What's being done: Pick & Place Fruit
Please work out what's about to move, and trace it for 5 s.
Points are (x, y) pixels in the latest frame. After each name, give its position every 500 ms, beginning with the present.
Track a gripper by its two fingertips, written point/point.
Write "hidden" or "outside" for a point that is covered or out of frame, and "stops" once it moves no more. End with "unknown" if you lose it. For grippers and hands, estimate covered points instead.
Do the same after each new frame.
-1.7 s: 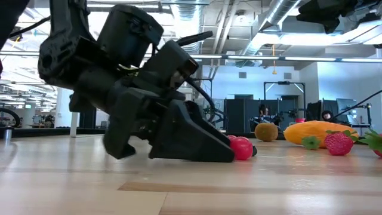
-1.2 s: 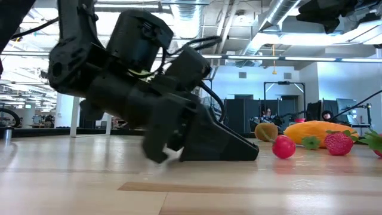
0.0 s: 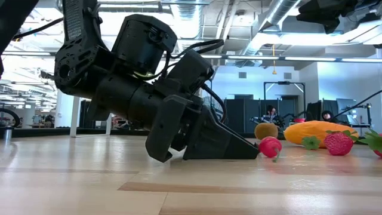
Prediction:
red cherry: (270, 147) (270, 147) (271, 148) (274, 148) (274, 147) (273, 146) (265, 144) (215, 78) (166, 56) (137, 54) (128, 61)
robot's left gripper: (251, 154)/(253, 160) (257, 152)/(260, 158) (264, 155)/(270, 164) (268, 155)/(273, 162) (268, 156)/(272, 160) (268, 156)/(271, 159) (263, 146)/(265, 148) (212, 76)/(215, 76) (162, 53)/(165, 52) (135, 57)/(139, 57) (126, 64)/(131, 64)

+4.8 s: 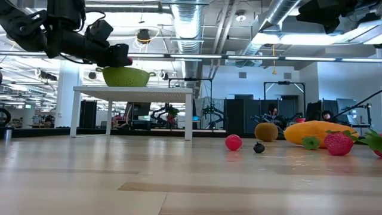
robot's left gripper: (126, 63)/(131, 64) (125, 64)/(132, 64) (141, 44)/(145, 38) (160, 100)/(158, 98) (190, 127)/(192, 126) (214, 146)/(222, 150) (229, 148)/(243, 153) (235, 158)/(246, 164) (237, 160)/(243, 163) (237, 160)/(242, 163) (238, 142)/(243, 145)

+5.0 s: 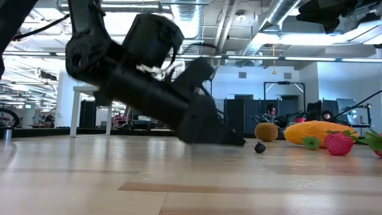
red cherry: hidden hidden (158, 99) (188, 125) (211, 134) (215, 136) (210, 136) (213, 136) hidden hidden hidden
robot's left gripper: (238, 138)/(243, 141) (199, 89)/(203, 89) (160, 46)/(163, 44) (140, 44)/(142, 43) (154, 60)/(155, 59) (194, 89)/(198, 89) (229, 119)/(238, 123) (245, 138)/(258, 143) (259, 154)/(272, 160) (263, 158)/(266, 160) (263, 159)/(266, 160)

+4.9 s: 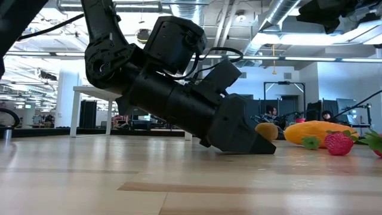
robot's left gripper: (263, 159)/(266, 160) (238, 102)/(240, 103) (167, 53)/(169, 52) (133, 45)/(135, 45) (127, 55)/(130, 55) (128, 52)/(136, 52) (125, 52)/(133, 53) (123, 54)/(129, 54) (132, 50)/(138, 49) (142, 18)/(136, 11) outside

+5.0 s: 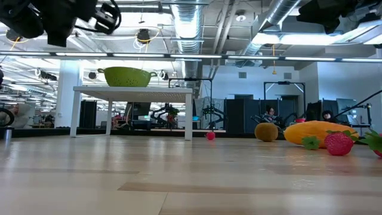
robot's left gripper: outside (102, 58)/(85, 59) (137, 71)/(131, 73) (153, 113)/(150, 113) (162, 117)/(160, 117) stops
robot's right gripper: (298, 12)/(296, 19) (298, 12)/(296, 19) (298, 11)/(295, 15) (260, 13)/(261, 15) (228, 72)/(230, 72) (210, 98)/(212, 98) (206, 125)/(210, 124) (205, 134)/(209, 132) (209, 136)/(214, 133) (201, 132)/(208, 131) (211, 137)/(219, 134)

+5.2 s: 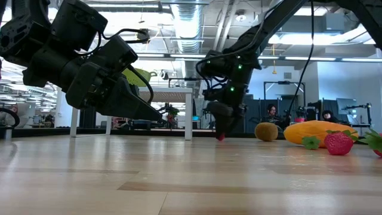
red cherry: (220, 136) (220, 136) (220, 136) (220, 136) (220, 136) (220, 136) (208, 136) (197, 118) (186, 101) (180, 93) (176, 87)
robot's left gripper: (161, 118)/(159, 118) (161, 118)/(159, 118) (161, 118)/(159, 118) (161, 118)/(159, 118) (161, 118)/(159, 119) (161, 118)/(159, 119) (161, 118)/(159, 119) (159, 116)/(155, 120) (162, 110)/(159, 117) (179, 78)/(173, 100) (184, 76)/(178, 95)
robot's right gripper: (217, 139)/(225, 137) (215, 140)/(223, 137) (216, 141)/(222, 139) (218, 141)/(221, 140) (218, 141)/(221, 140) (217, 141)/(220, 140) (206, 140)/(208, 141) (187, 126)/(187, 129) (181, 101)/(181, 105) (181, 97)/(181, 102) (175, 90)/(175, 96)

